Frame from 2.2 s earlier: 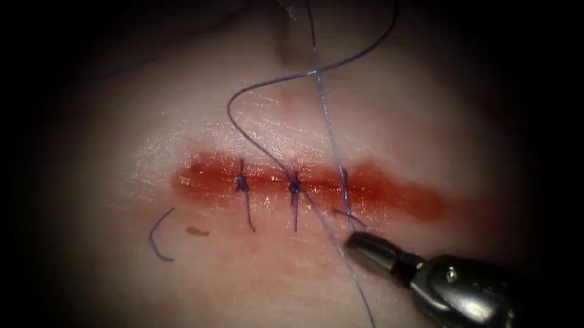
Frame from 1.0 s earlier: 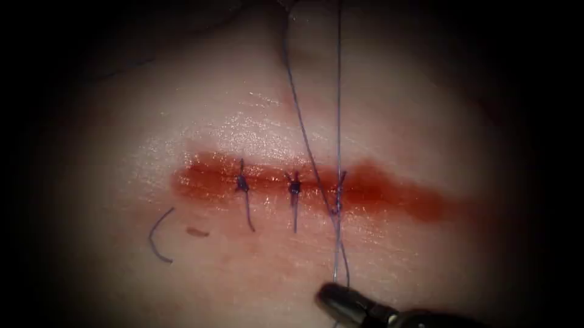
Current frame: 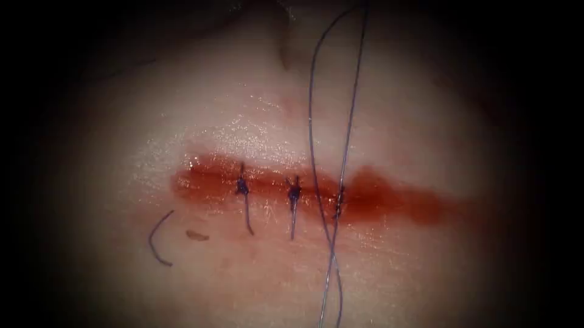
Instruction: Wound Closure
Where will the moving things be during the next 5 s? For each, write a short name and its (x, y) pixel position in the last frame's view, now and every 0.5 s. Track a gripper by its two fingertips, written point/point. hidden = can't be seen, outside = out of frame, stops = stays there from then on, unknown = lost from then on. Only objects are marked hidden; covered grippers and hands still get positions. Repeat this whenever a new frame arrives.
long blue suture thread: (333, 164) (332, 164) (337, 155) (324, 184) (290, 192) (290, 217) (310, 232) (314, 237) (306, 228) stops
left gripper: outside outside outside outside (250, 86)/(248, 106) (255, 158)/(253, 178) (293, 205)/(291, 224) (299, 214)/(298, 231) (276, 189)/(276, 202) (277, 171)/(276, 186) (278, 166)/(276, 180)
right gripper: outside outside outside outside (433, 259)/(430, 265) (373, 179)/(370, 188) (304, 147)/(301, 158) (262, 153)/(260, 165) (259, 169)/(257, 180) (298, 180)/(297, 191) (294, 173)/(294, 188)

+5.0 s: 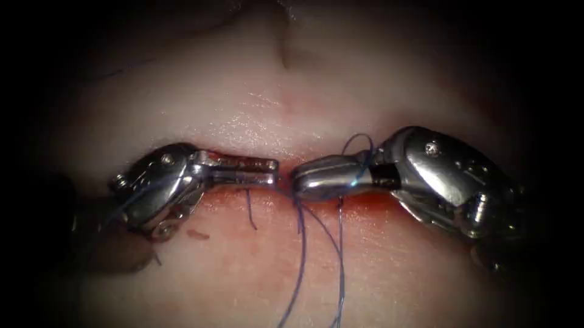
long blue suture thread: (306, 223) (306, 219) (287, 219) (283, 214) (283, 217) (280, 228) (278, 233) (278, 234) (278, 235) stops
left gripper: (278, 166)/(276, 180) (287, 159)/(286, 173) (285, 147)/(282, 161) (260, 132)/(257, 147) (249, 135)/(246, 149) (254, 148)/(251, 163) (255, 155)/(251, 169) (252, 156)/(248, 170) (249, 157)/(245, 171) (247, 159)/(243, 173) (245, 161)/(242, 176)
right gripper: (294, 173)/(294, 188) (265, 200)/(270, 213) (271, 235)/(278, 246) (321, 253)/(328, 264) (320, 266)/(344, 290) (303, 282)/(343, 317) (303, 295)/(345, 327) (314, 308)/(348, 327) (326, 320)/(351, 327) (326, 325)/(342, 327) (322, 327)/(329, 327)

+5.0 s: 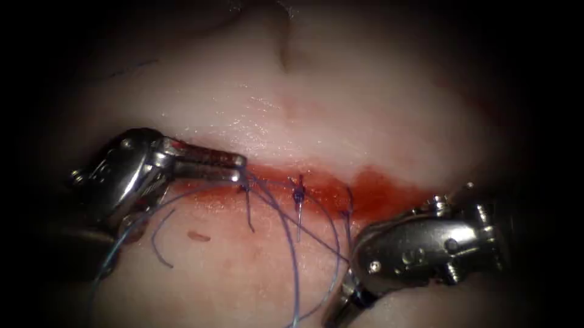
long blue suture thread: (274, 235) (302, 234) (330, 233) (348, 210) (342, 200) (340, 204) (338, 201) (333, 198) (324, 205) (351, 210) (347, 196)
left gripper: (245, 161)/(242, 176) outside outside outside outside outside outside outside (266, 293)/(263, 317) (365, 248)/(360, 274) (331, 116)/(329, 136)
right gripper: (322, 327)/(329, 327) (336, 269)/(343, 273) (349, 210)/(356, 218) (350, 134)/(355, 144) (339, 99)/(344, 110) (328, 104)/(332, 114) (323, 98)/(326, 108) (379, 84)/(377, 125) (403, 121)/(395, 188) (238, 173)/(239, 228) (197, 208)/(195, 261)

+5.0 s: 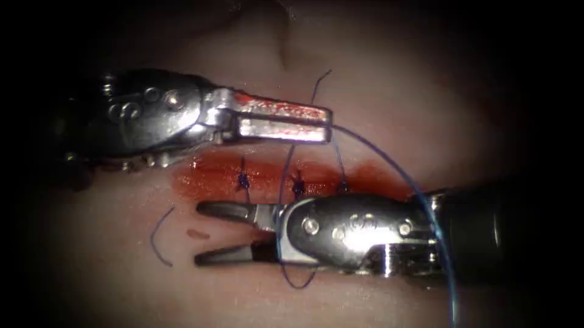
long blue suture thread: (347, 196) (344, 196) (341, 196) (340, 195) (341, 193) (337, 191) (335, 189) (332, 188) (326, 196) (329, 181) (341, 163)
short curved suture offcut: (159, 238) (159, 238) (159, 238) (159, 238) (159, 240) (161, 251) (161, 262) (159, 266) (148, 241) (144, 231) (144, 231)
left gripper: (331, 116)/(329, 136) (312, 123)/(310, 141) (292, 130)/(290, 146) (281, 157)/(279, 171) (296, 192)/(293, 206) (309, 206)/(306, 220) (313, 221)/(310, 235) (310, 218)/(307, 232) (282, 145)/(280, 159) (302, 56)/(301, 70) outside
right gripper: (197, 208)/(195, 261) (231, 195)/(230, 243) (264, 183)/(265, 226) (289, 165)/(291, 204) (316, 140)/(312, 179) (342, 109)/(318, 153) (319, 100)/(305, 124) (305, 100)/(300, 108) (329, 133)/(324, 143) (342, 167)/(336, 177) (337, 201)/(330, 210)

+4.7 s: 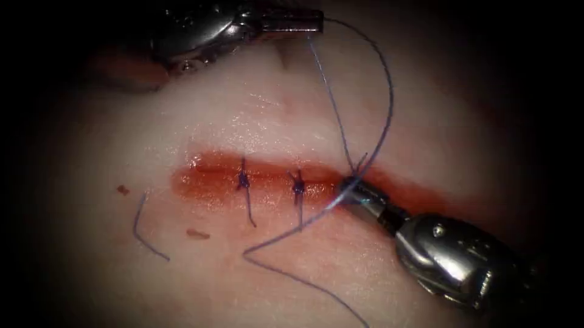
long blue suture thread: (333, 169) (347, 159) (342, 159) (340, 159) (338, 159) (343, 165) (350, 172) (351, 179) (351, 186) (352, 192) (357, 193)
left gripper: (323, 16)/(322, 30) outside outside outside outside outside outside outside outside (281, 0)/(280, 0) (292, 0)/(291, 1)
right gripper: (344, 180)/(338, 190) (332, 214)/(326, 223) (325, 240)/(318, 249) (318, 245)/(310, 254) (311, 250)/(303, 259) (340, 280)/(327, 287) (378, 316)/(359, 321) (386, 280)/(368, 304) (386, 226)/(373, 275) (376, 175)/(364, 243) (326, 143)/(310, 206)

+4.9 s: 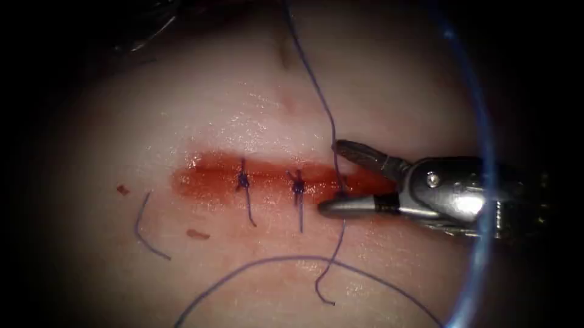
long blue suture thread: (356, 193) (360, 193) (363, 193) (365, 193) (367, 193) (354, 212) (341, 231) stops
left gripper: (290, 0)/(289, 0) (301, 0)/(300, 4) (308, 0)/(307, 4) (323, 0)/(322, 4) (346, 0)/(344, 5) outside outside outside (351, 141)/(335, 264) (370, 221)/(348, 312) (351, 265)/(334, 319)
right gripper: (334, 146)/(318, 209) (293, 134)/(275, 195) (281, 134)/(263, 194) (280, 140)/(265, 189) (274, 160)/(272, 169) (360, 146)/(352, 179) (446, 132)/(431, 189) (453, 138)/(437, 199) (445, 147)/(429, 209) (444, 151)/(429, 214) (442, 155)/(428, 218)

